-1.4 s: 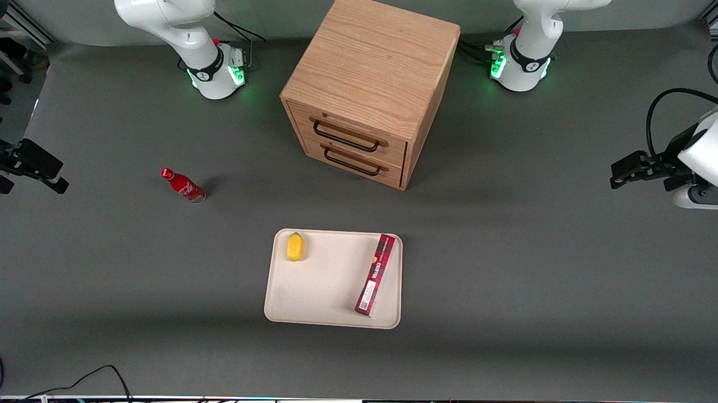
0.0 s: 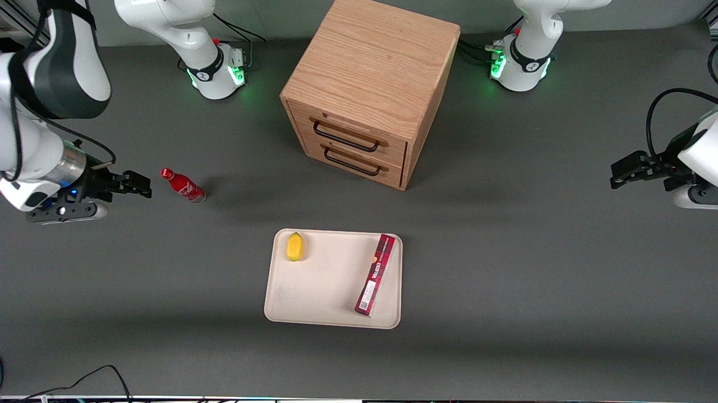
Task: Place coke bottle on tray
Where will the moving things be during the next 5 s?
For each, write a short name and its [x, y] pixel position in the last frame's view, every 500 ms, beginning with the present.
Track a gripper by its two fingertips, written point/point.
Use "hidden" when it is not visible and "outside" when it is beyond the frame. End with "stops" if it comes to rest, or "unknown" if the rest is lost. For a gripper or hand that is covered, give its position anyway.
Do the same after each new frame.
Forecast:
red coke bottle: [185, 187] [185, 187] [185, 187] [185, 187] [202, 215] [222, 243] [248, 264] [273, 285] [284, 295] stops
left gripper: [150, 195]/[148, 181] [174, 183]/[172, 169] [172, 180]/[173, 167] [170, 177]/[173, 165] [188, 205]/[192, 192] [209, 233]/[214, 220] [240, 255]/[244, 243] [270, 277]/[274, 266] [283, 286]/[286, 275] [248, 276]/[252, 265] [139, 202]/[139, 185]

